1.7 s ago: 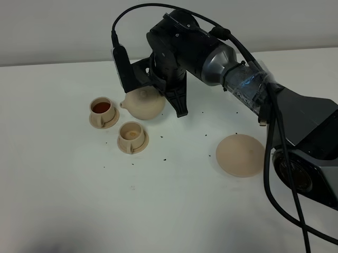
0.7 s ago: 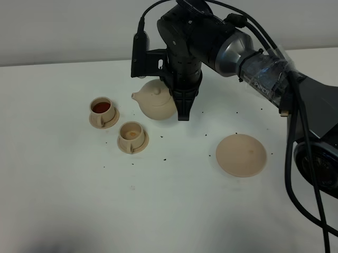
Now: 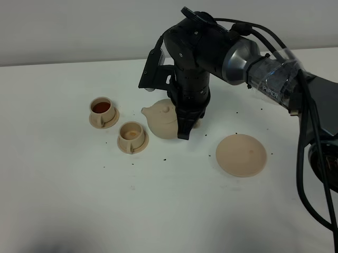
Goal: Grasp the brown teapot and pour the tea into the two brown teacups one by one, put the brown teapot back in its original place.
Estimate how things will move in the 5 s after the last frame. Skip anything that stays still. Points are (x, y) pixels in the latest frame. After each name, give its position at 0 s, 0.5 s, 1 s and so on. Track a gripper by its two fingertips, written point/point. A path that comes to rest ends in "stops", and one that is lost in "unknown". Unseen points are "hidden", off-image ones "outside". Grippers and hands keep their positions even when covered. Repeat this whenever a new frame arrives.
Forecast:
brown teapot: (167, 119) (166, 120) (164, 120) (165, 120) (164, 119) (163, 119) (161, 119) (159, 116) (156, 114) (154, 112) (152, 112)
black robot gripper: (189, 126)/(191, 121) (187, 128)/(189, 123) (185, 128)/(188, 123) (187, 125)/(188, 120) (186, 121)/(187, 116) (185, 118)/(184, 113) (183, 114)/(181, 109) (180, 109)/(178, 104) (178, 104)/(175, 99) (176, 102)/(173, 97) (174, 101)/(171, 96)

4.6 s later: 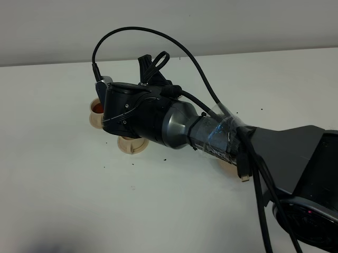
brown teapot: (153, 112) (152, 112) (150, 113) (149, 112) (150, 111) (150, 108) (151, 105) (151, 105) (147, 106) stops
black robot gripper: (175, 101)/(172, 96) (174, 100)/(170, 96) (172, 99)/(169, 95) (171, 98)/(167, 93) (173, 95)/(170, 91) (173, 89)/(170, 84) (174, 85)/(170, 80) (173, 84)/(170, 79) (170, 85)/(167, 80) (169, 84)/(166, 79) (169, 82)/(165, 78)

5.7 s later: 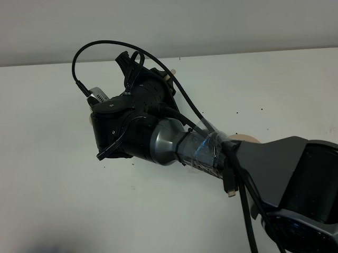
brown teapot: (146, 103) (145, 102) (145, 102) (145, 102) (145, 102) (145, 102) (145, 102) (148, 107) (158, 107) (162, 118) (161, 130)
black robot gripper: (168, 81)/(165, 76) (168, 79)/(164, 74) (168, 79)/(164, 74) (168, 79)/(164, 74) (168, 78)/(164, 74) (168, 78)/(164, 74) (167, 78)/(164, 74) (170, 93)/(168, 88) (180, 105)/(178, 100) (186, 122)/(187, 116) (185, 133)/(186, 128)

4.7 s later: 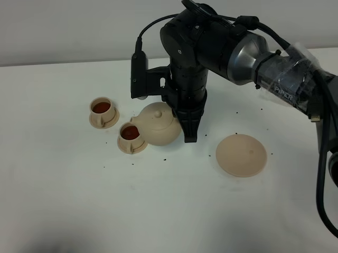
brown teapot: (160, 124) (162, 135) (192, 138) (222, 142) (245, 145) stops
black robot gripper: (185, 128)/(186, 122) (187, 137)/(188, 132) (215, 144)/(217, 139) (244, 150)/(246, 145) (266, 156)/(268, 151) (265, 158)/(268, 153) (264, 160)/(269, 152) (263, 162)/(271, 151) outside outside outside

